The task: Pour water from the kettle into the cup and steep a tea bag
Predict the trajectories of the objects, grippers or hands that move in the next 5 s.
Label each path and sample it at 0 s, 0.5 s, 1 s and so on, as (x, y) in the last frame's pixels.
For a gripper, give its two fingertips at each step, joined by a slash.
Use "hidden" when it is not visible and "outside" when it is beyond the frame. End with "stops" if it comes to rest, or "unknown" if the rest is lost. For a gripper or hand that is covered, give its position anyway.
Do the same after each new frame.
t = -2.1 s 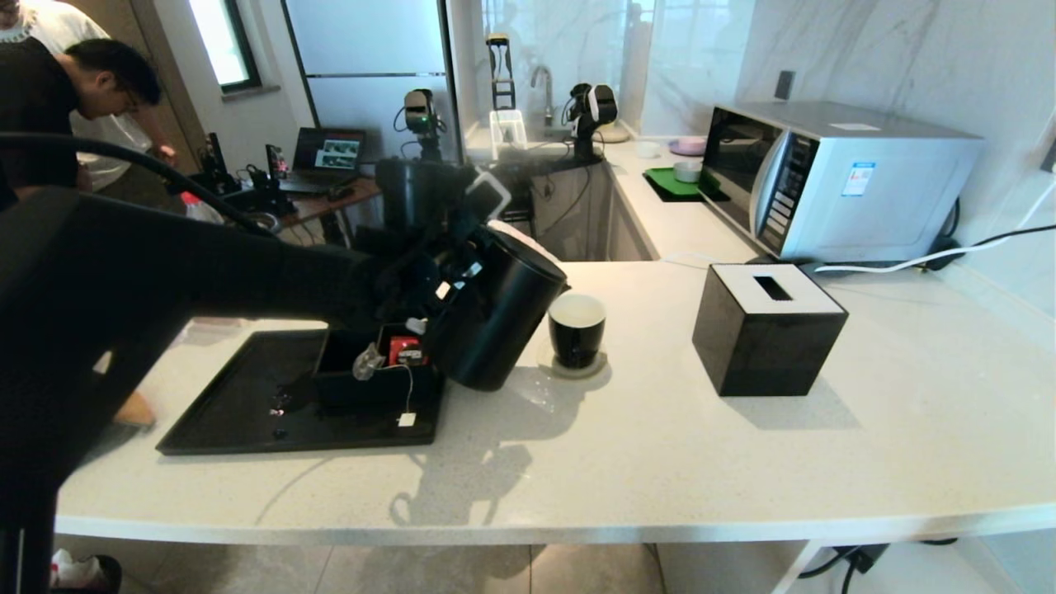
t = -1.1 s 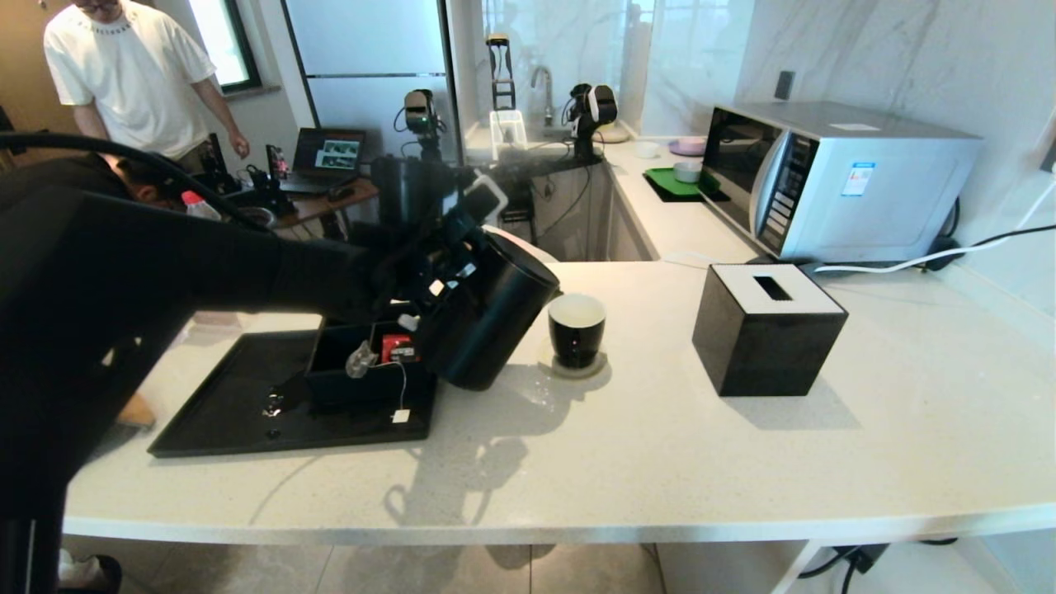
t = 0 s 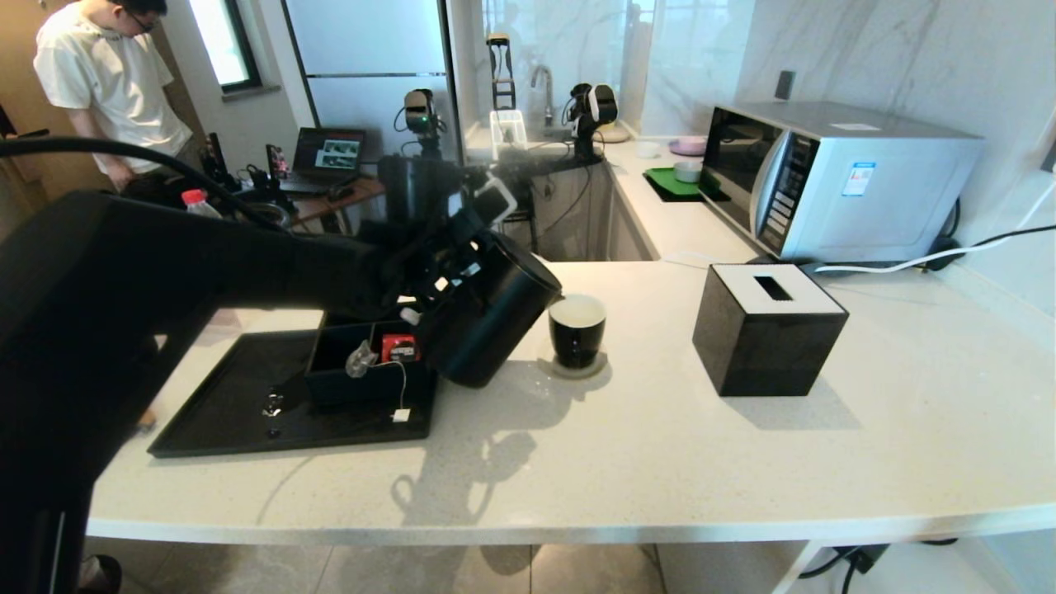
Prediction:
robot's left gripper: (444, 213)/(455, 226) (448, 208)/(459, 222) (453, 205)/(464, 219) (460, 211)/(470, 225) (465, 212)/(474, 226) (464, 211)/(474, 225) (465, 209)/(474, 223) stops

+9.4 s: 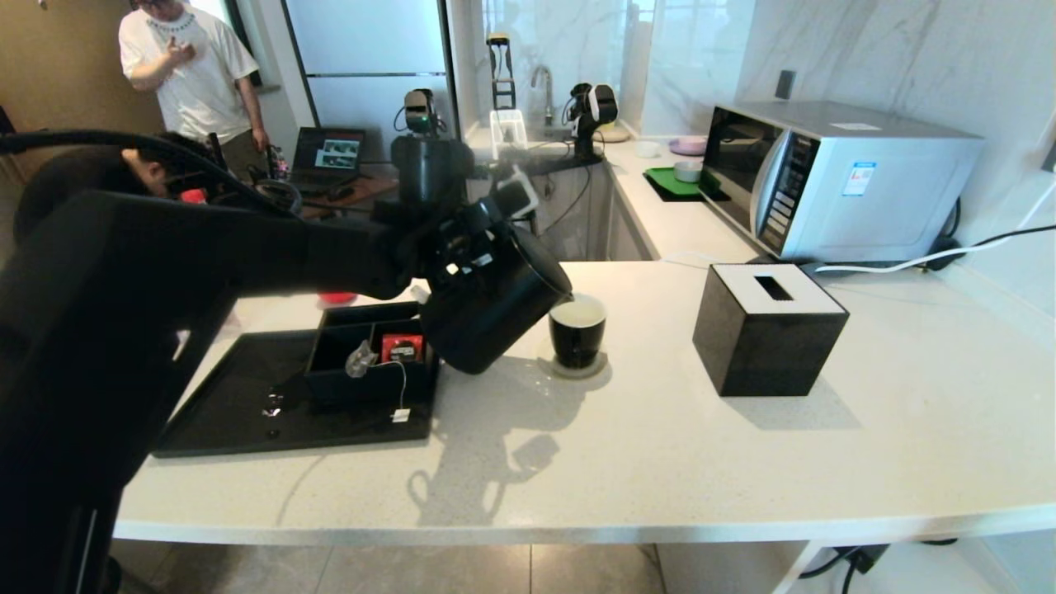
black electric kettle: (490, 297) (489, 282) (488, 266) (471, 245) (424, 214) (337, 178) (184, 159) (121, 196) (133, 242) (170, 278) (214, 307)
robot's left gripper: (467, 199)/(476, 214) (458, 192)/(468, 207) (452, 179)/(464, 192) (427, 158)/(442, 169) (371, 130)/(389, 140) (240, 86)/(265, 94) (44, 69)/(76, 74) outside outside/(14, 171) (45, 219)/(71, 218) (112, 258)/(134, 257)

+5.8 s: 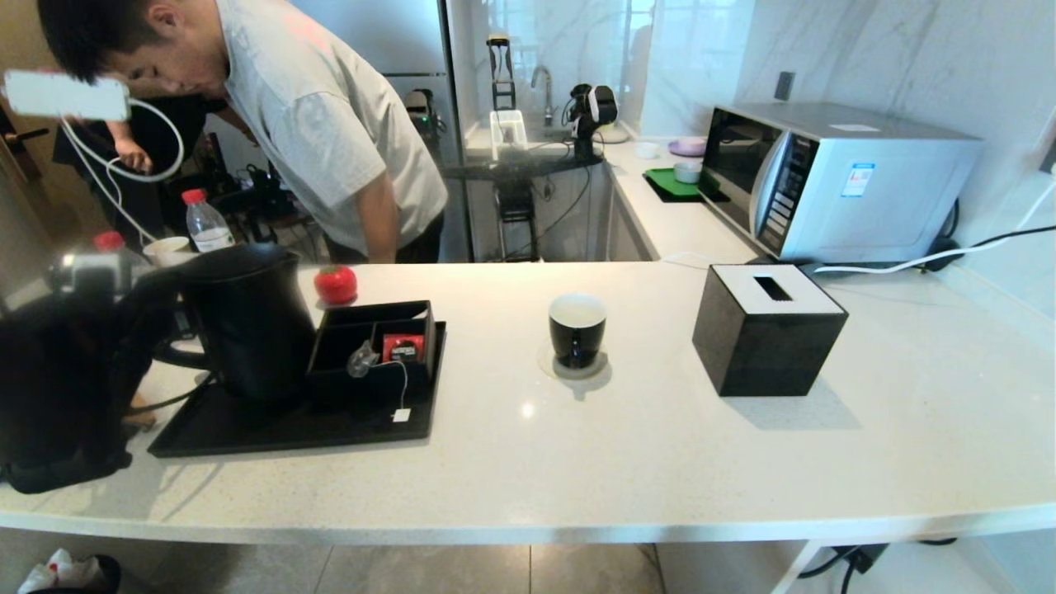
robot's left gripper: (144, 276)/(165, 274) (142, 291)/(162, 288) (142, 295)/(163, 293) (144, 296)/(164, 294) (126, 302)/(180, 296) (115, 311)/(190, 302) (105, 319)/(188, 309) (73, 340)/(167, 327) (38, 366)/(102, 356) (3, 383)/(6, 382) outside

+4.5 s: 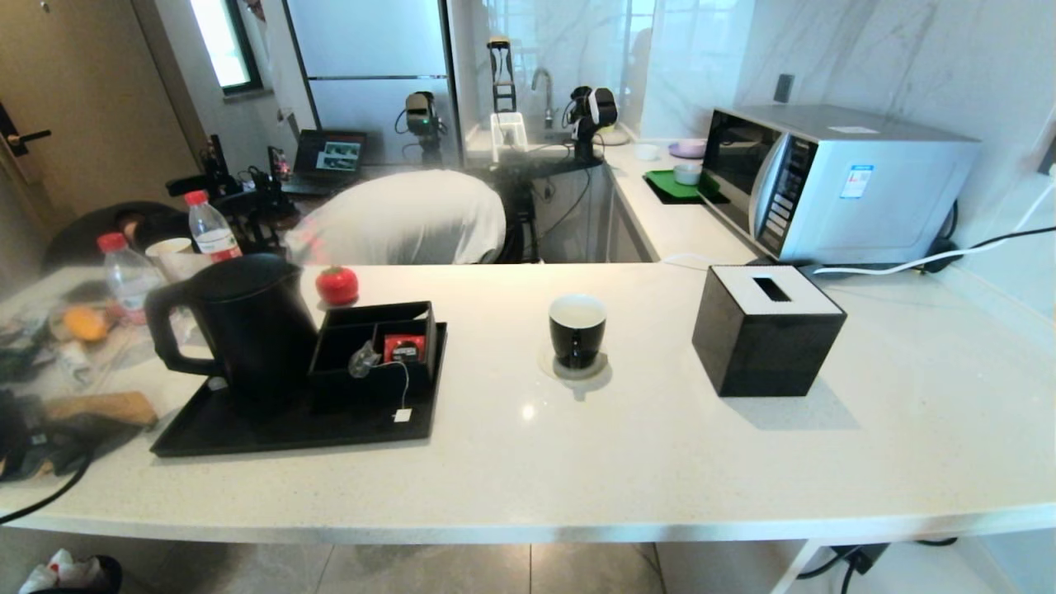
robot's left gripper: outside/(3, 384) outside (52, 434)/(55, 434) (155, 425)/(158, 425) (222, 395)/(256, 400) (241, 372)/(307, 382) (279, 363)/(348, 373) (316, 358)/(381, 367) (327, 347)/(392, 354) (334, 345)/(398, 352) (337, 346)/(399, 352)

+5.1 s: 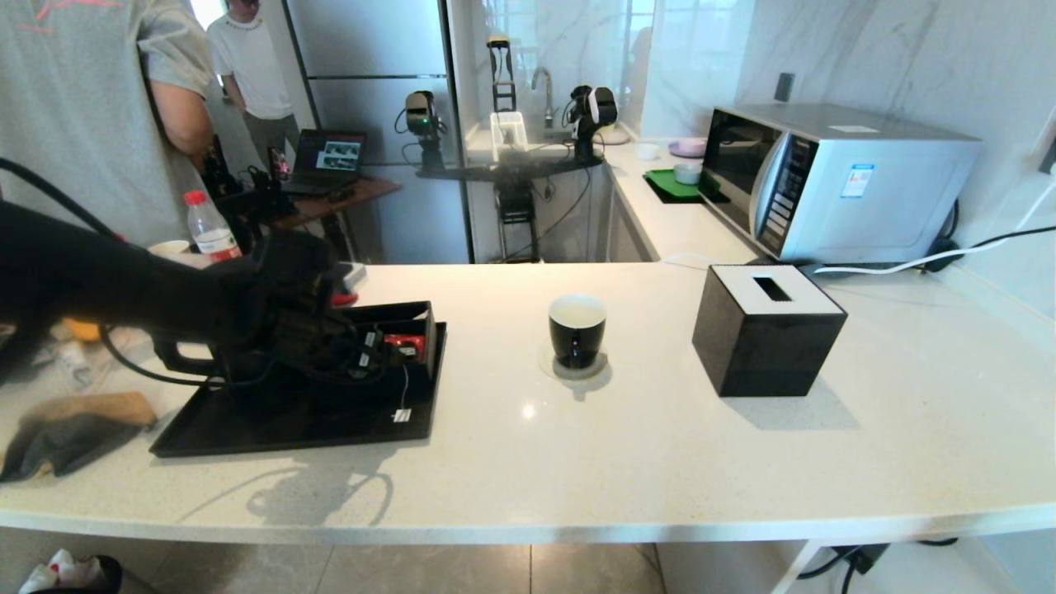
tea bag with string and tag: hidden hidden hidden hidden (356, 348) (338, 336) (319, 325) (307, 313) (337, 297) (393, 274) (417, 256)
robot's left gripper: (337, 346)/(399, 352) (337, 345)/(399, 352) (348, 344)/(384, 348) (362, 341)/(363, 342) (353, 331)/(355, 332) (342, 310)/(344, 310) (320, 301)/(322, 301) (307, 284)/(309, 284) (338, 269)/(340, 270) (399, 240)/(401, 240) (437, 200)/(439, 200)

